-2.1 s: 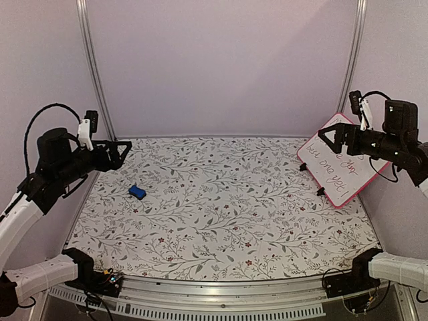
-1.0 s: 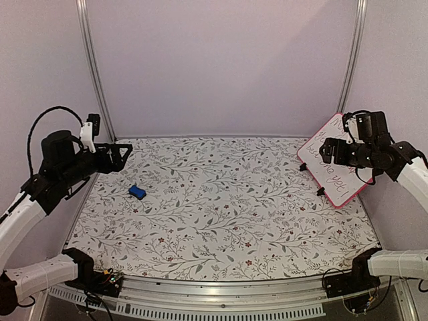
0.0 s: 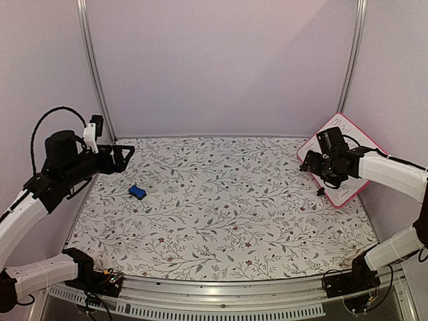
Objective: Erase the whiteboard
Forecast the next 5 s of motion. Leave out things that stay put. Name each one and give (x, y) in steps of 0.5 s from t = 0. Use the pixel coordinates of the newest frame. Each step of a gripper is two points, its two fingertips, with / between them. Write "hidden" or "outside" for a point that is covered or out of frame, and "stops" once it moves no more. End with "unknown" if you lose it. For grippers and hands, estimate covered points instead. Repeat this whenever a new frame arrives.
pink-framed whiteboard: (340, 159) (340, 159) (340, 159) (340, 159) (340, 159) (340, 158) (340, 158) (339, 158) (336, 156) (332, 154) (324, 151)
robot's right gripper: (307, 163)/(329, 175) (312, 172)/(330, 186) (314, 184)/(329, 196) (316, 186)/(328, 198) (317, 184)/(327, 194) (318, 184)/(326, 193) (319, 187)/(325, 194) (320, 189)/(324, 193) (322, 190)/(323, 192) (321, 191)/(322, 192) (313, 188)/(315, 190)

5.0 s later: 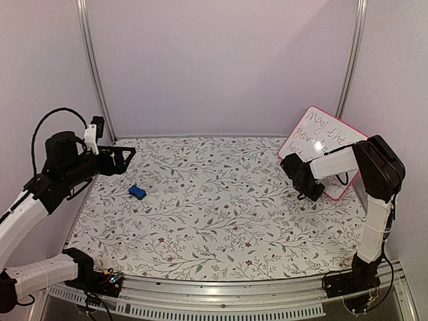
pink-framed whiteboard: (324, 150) (316, 149) (304, 148) (286, 146) (276, 146) (267, 146) (258, 146) (249, 147) (240, 149) (235, 151) (233, 152)
robot's right gripper: (313, 188)/(315, 190) (307, 188)/(309, 189) (298, 188)/(300, 189) (285, 188)/(288, 189) (278, 187)/(280, 188) (271, 187)/(274, 188) (264, 188)/(267, 189) (257, 190)/(260, 191) (249, 191)/(252, 192) stops

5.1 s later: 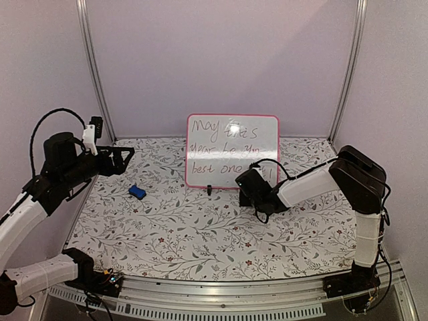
robot's left gripper: (114, 149)/(134, 151) (114, 150)/(134, 151) (114, 149)/(134, 151) (114, 152)/(134, 152) (106, 168)/(129, 158) (110, 192)/(131, 177) (121, 203)/(141, 190) (126, 200)/(147, 188) (128, 200)/(147, 189) (127, 204)/(144, 195) (122, 203)/(140, 193)
robot's right gripper: (247, 193)/(250, 193) (238, 199)/(245, 199) (244, 199)/(252, 199) (254, 198)/(263, 198) (251, 194)/(268, 194) (242, 187)/(268, 185) (241, 183)/(268, 181) (242, 183)/(269, 180) (242, 186)/(268, 183) stops

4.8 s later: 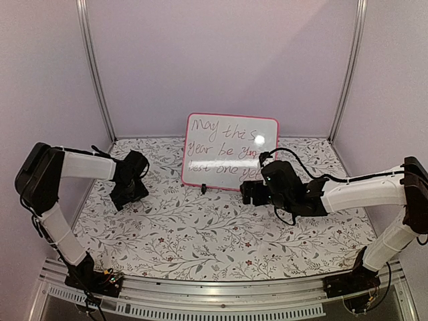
blue eraser: hidden (134, 195) (134, 195) (134, 195) (134, 195) (135, 192) (137, 181) (139, 166) (142, 161) (138, 155) (137, 155)
robot's left gripper: (123, 206)/(140, 196) (122, 196)/(141, 188) (126, 195)/(140, 189) (127, 194)/(139, 189) (129, 194)/(137, 190) (131, 192)/(136, 190) (134, 178)/(139, 176) (137, 165)/(142, 162) (139, 161)/(143, 159) (135, 156)/(139, 154) (134, 155)/(138, 153)
robot's right gripper: (241, 187)/(267, 185) (241, 187)/(267, 185) (241, 189)/(268, 187) (241, 189)/(268, 187) (241, 189)/(267, 187) (241, 189)/(267, 187) (241, 190)/(267, 189) (237, 193)/(263, 191) (229, 194)/(253, 193) (235, 194)/(251, 194) (240, 193)/(251, 194)

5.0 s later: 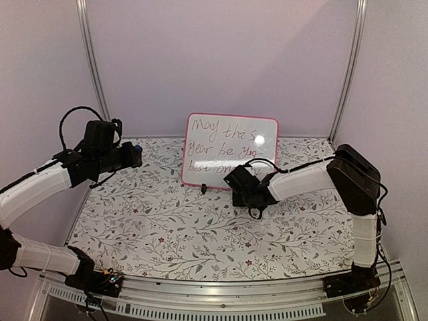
pink-framed whiteboard: (230, 152) (228, 153) (229, 154) (234, 158) (236, 167) (236, 174) stops
blue eraser: (137, 154) (137, 155) (137, 156) (136, 155) (134, 153) (134, 152) (137, 153) (143, 155) (142, 152) (144, 141) (153, 135)
robot's left gripper: (134, 155)/(138, 153) (133, 155)/(138, 154) (134, 157)/(138, 155) (133, 157)/(138, 155) (131, 154)/(136, 152) (131, 153)/(136, 152) (132, 149)/(136, 147) (139, 153)/(144, 152) (138, 149)/(142, 148) (141, 145)/(145, 144) (152, 131)/(156, 130)
robot's right gripper: (240, 194)/(251, 194) (243, 193)/(247, 193) (246, 193)/(249, 193) (249, 199)/(252, 199) (249, 213)/(252, 213) (244, 224)/(250, 225) (237, 222)/(257, 225) (250, 165)/(279, 168) (291, 118)/(319, 118) (285, 136)/(305, 135) (292, 145)/(304, 149)

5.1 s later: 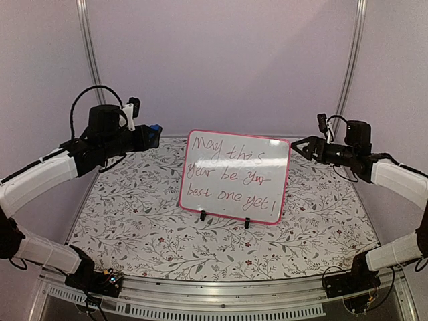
pink-framed whiteboard: (235, 176) (235, 176) (235, 176) (235, 176) (231, 178) (226, 182) (225, 185) stops
blue eraser: (154, 135) (156, 140) (156, 139) (156, 139) (158, 139) (158, 140) (161, 140) (164, 140) (168, 143) (173, 147) (176, 150)
robot's left gripper: (152, 134)/(157, 133) (154, 138)/(158, 138) (154, 138)/(158, 137) (154, 137)/(159, 137) (155, 138)/(160, 138) (156, 138)/(160, 138) (158, 138)/(162, 138) (163, 138)/(166, 138) (168, 140)/(171, 141) (174, 144)/(178, 146) (175, 146)/(179, 147)
robot's right gripper: (292, 145)/(304, 149) (291, 136)/(301, 138) (279, 136)/(285, 138) (268, 141)/(271, 142) (266, 145)/(266, 145) (262, 151)/(262, 151) (259, 155)/(260, 155) (265, 158)/(265, 158) (270, 162)/(270, 162) (265, 163)/(265, 163) (263, 163)/(264, 163)

